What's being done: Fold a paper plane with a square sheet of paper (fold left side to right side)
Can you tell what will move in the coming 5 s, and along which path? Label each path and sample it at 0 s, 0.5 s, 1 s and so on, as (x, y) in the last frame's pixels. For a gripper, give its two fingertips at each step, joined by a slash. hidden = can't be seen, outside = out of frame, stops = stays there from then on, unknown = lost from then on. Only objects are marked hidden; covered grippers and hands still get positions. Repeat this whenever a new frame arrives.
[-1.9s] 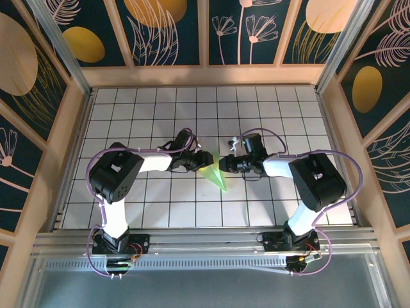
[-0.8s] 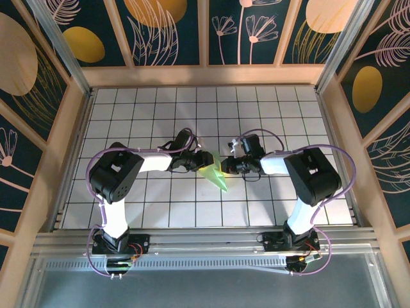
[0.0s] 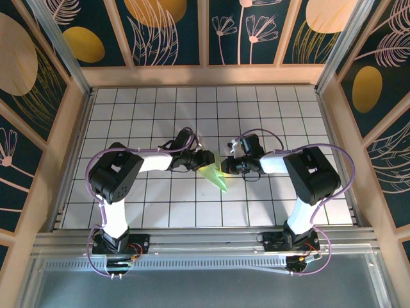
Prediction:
robot's right gripper: (221, 169)/(221, 169) (221, 169)/(221, 169) (221, 169)/(221, 169) (221, 169)/(221, 169) (220, 169)/(221, 169) (223, 160)/(226, 161) (218, 177)/(218, 177) (218, 187)/(218, 187) stops

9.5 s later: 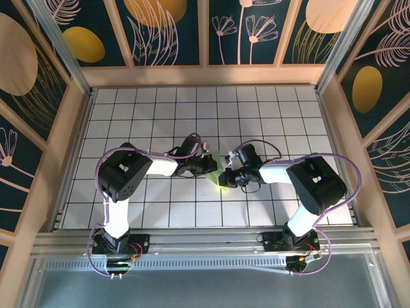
robot's left gripper: (216, 168)/(216, 168) (212, 161)/(212, 161) (205, 150)/(205, 150) (191, 140)/(191, 140) (209, 152)/(209, 152) (210, 157)/(210, 157) stops
robot's right gripper: (219, 184)/(219, 184) (219, 183)/(219, 183) (219, 181)/(219, 181) (219, 181)/(219, 181) (219, 181)/(219, 181) (218, 181)/(218, 181) (216, 174)/(216, 174) (212, 168)/(212, 168) (213, 169)/(213, 169) (213, 172)/(213, 172) (215, 175)/(215, 175)

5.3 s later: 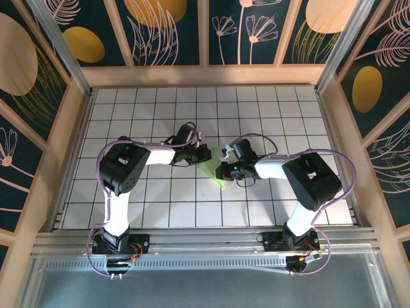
robot's left gripper: (210, 157)/(210, 157) (210, 157)/(210, 157) (210, 157)/(210, 157) (210, 157)/(210, 157) (211, 156)/(211, 156) (211, 156)/(211, 156) (211, 156)/(211, 156) (208, 157)/(209, 156) (220, 166)/(221, 166) (220, 166)/(220, 166) (214, 157)/(215, 157)
robot's right gripper: (216, 176)/(216, 176) (218, 178)/(218, 178) (217, 181)/(217, 181) (218, 182)/(218, 182) (222, 191)/(222, 191) (218, 177)/(218, 177) stops

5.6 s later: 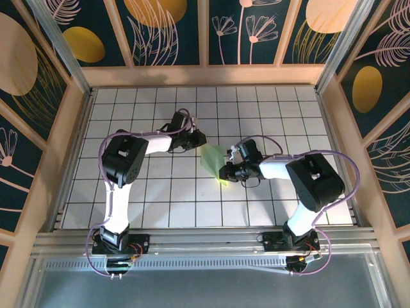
green folded paper: (214, 162) (214, 162) (215, 155) (215, 143) (213, 133) (209, 134) (211, 129) (217, 126) (220, 126) (221, 124) (224, 129)
robot's left gripper: (203, 142)/(205, 141) (190, 135)/(195, 133) (185, 147)/(191, 144) (184, 147)/(192, 143) (197, 132)/(201, 129) (207, 132)/(209, 131) (207, 130)/(207, 130) (214, 123)/(214, 123) (217, 125)/(217, 125) (203, 122)/(209, 122) (155, 125)/(170, 121)
robot's right gripper: (219, 177)/(220, 177) (222, 151)/(230, 152) (216, 163)/(220, 163) (215, 161)/(215, 161) (217, 135)/(217, 135) (212, 138)/(212, 138) (222, 131)/(225, 130) (223, 148)/(230, 147) (222, 136)/(223, 136) (227, 130)/(227, 130) (226, 132)/(226, 132)

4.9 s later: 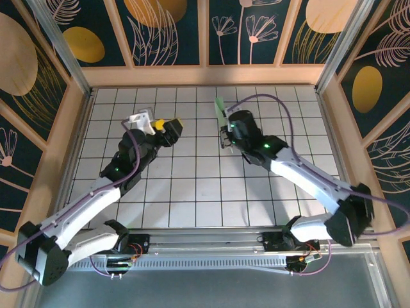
green folded paper: (225, 124) (216, 149) (217, 156) (218, 157) (218, 157) (215, 157) (210, 157) (210, 161) (209, 164) (211, 168) (216, 163)
robot's left gripper: (164, 121)/(178, 119) (142, 129)/(159, 123) (147, 133)/(164, 127) (181, 146)/(193, 140) (201, 153)/(209, 148) (210, 145)/(210, 145) (203, 144)/(203, 144) (204, 147)/(204, 147) (203, 153)/(203, 153) (194, 155)/(200, 155) (204, 157)/(215, 161)
robot's right gripper: (225, 128)/(225, 128) (221, 152)/(221, 152) (210, 164)/(220, 157) (233, 145)/(251, 145) (250, 140)/(265, 145) (250, 142)/(260, 146) (227, 159)/(236, 159) (215, 159)/(218, 157) (213, 150)/(215, 150) (215, 150)/(215, 150) (224, 148)/(224, 148)

